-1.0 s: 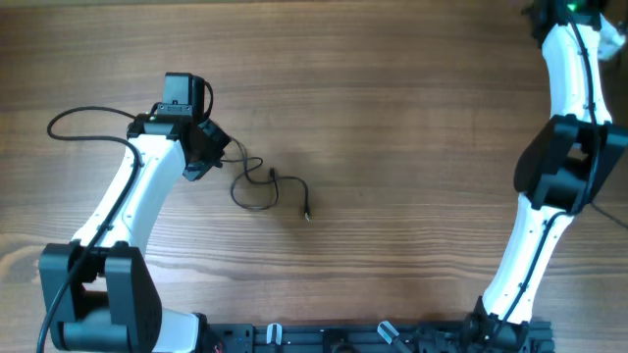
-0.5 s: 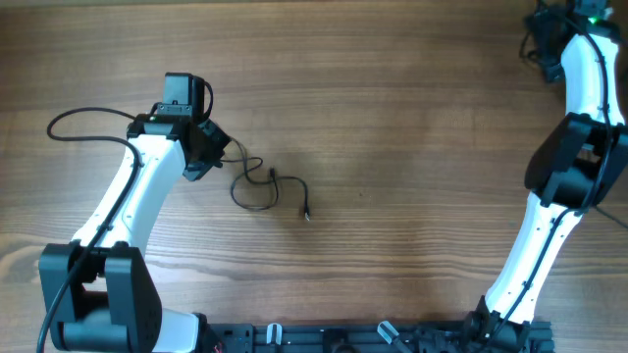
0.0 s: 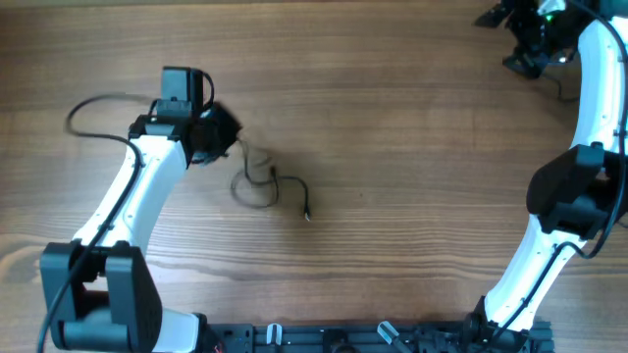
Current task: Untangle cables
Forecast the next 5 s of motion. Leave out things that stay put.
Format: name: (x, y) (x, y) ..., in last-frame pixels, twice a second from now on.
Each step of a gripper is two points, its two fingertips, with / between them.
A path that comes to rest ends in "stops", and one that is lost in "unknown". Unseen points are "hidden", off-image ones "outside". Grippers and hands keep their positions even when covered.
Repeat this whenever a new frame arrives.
thin black cable: (267, 178) (280, 150) (298, 145) (397, 86) (458, 51) stops
robot's left gripper: (232, 136)/(232, 135) (169, 147)/(193, 108) (140, 175)/(156, 130) stops
robot's right gripper: (474, 25)/(500, 61) (314, 86)/(354, 84) (265, 185)/(281, 169) (379, 61)/(380, 61) (448, 52)/(448, 51) (493, 11)/outside (533, 222)/(624, 216) (494, 208)/(561, 209) (471, 182)/(530, 180) (469, 178)/(522, 181) (470, 178)/(525, 181)

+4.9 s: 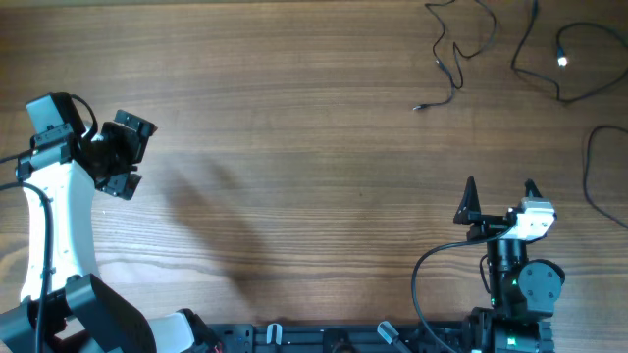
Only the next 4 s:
robot's left gripper: (141, 175)/(156, 130) (141, 175)/(156, 130) (160, 184)/(196, 157) (182, 202)/(206, 185) (165, 196)/(199, 180) (180, 187)/(227, 188) stops

